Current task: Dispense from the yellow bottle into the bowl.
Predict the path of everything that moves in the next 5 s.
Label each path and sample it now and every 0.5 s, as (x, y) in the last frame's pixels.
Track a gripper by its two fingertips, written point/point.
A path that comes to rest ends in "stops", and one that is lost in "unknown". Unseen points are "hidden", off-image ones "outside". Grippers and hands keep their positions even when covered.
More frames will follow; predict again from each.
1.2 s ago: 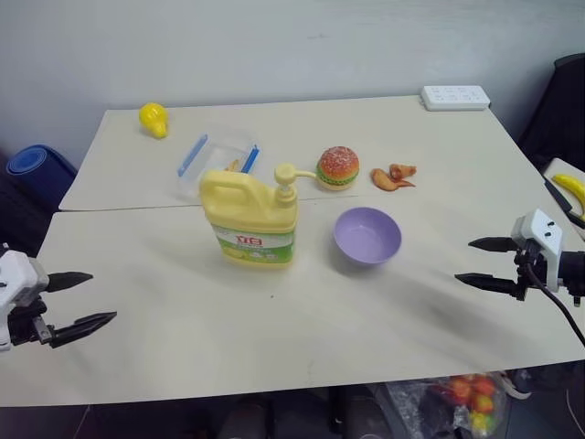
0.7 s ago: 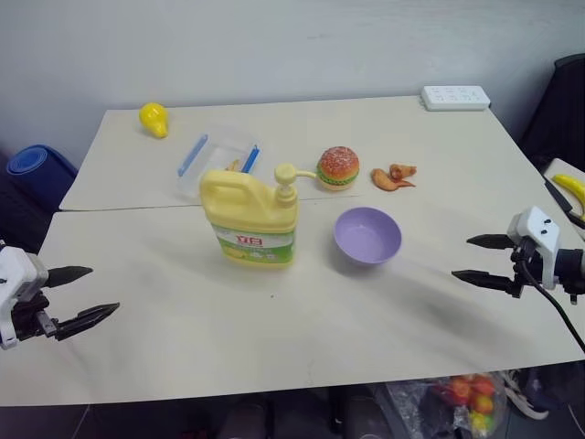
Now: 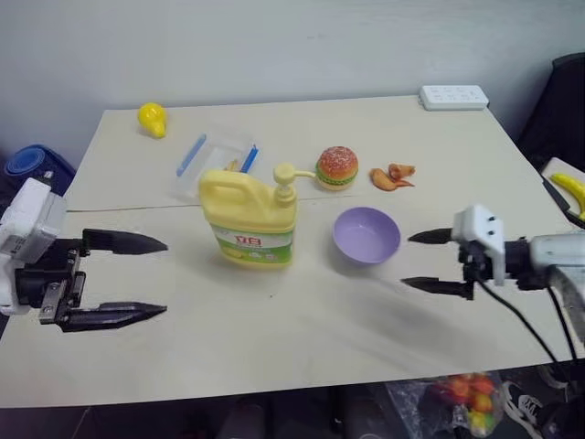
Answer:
purple bowl: (367, 237) (367, 237) (365, 237) (363, 236) (362, 235) (354, 209) (340, 176) (332, 180) (331, 181) (335, 180) (337, 182)
left gripper: (168, 248)/(167, 308) (211, 260)/(191, 331) (218, 253)/(200, 322) (220, 247)/(204, 316) (224, 212)/(213, 280) (232, 145)/(229, 204) (249, 125)/(249, 155) (266, 146)/(265, 151) (275, 155)/(274, 159) (282, 163)/(281, 167) (284, 163)/(283, 168)
right gripper: (408, 239)/(400, 280) (363, 248)/(356, 280) (353, 253)/(348, 269) (350, 257)/(347, 264) (351, 254)/(346, 264) (349, 231)/(343, 243) (343, 202)/(336, 218) stops

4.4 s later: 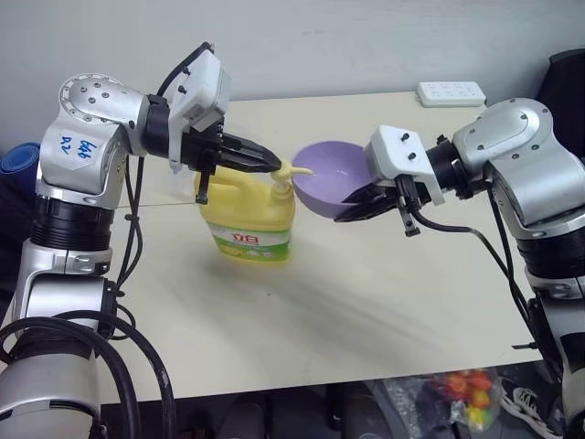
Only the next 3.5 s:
purple bowl: (335, 179) (337, 181) (338, 184) (337, 187) (338, 193) (344, 203) (365, 223) (363, 234)
left gripper: (282, 163)/(281, 167) (284, 163)/(283, 168) (285, 164)/(284, 169) (284, 168)/(283, 172) (266, 147)/(263, 167) (227, 137)/(222, 182) (164, 211)/(166, 270) (159, 192)/(170, 251)
right gripper: (342, 202)/(334, 220) (343, 204)/(336, 222) (345, 206)/(337, 224) (345, 210)/(337, 227) (345, 215)/(337, 233) (348, 224)/(340, 240) (354, 244)/(348, 255) (347, 246)/(345, 272)

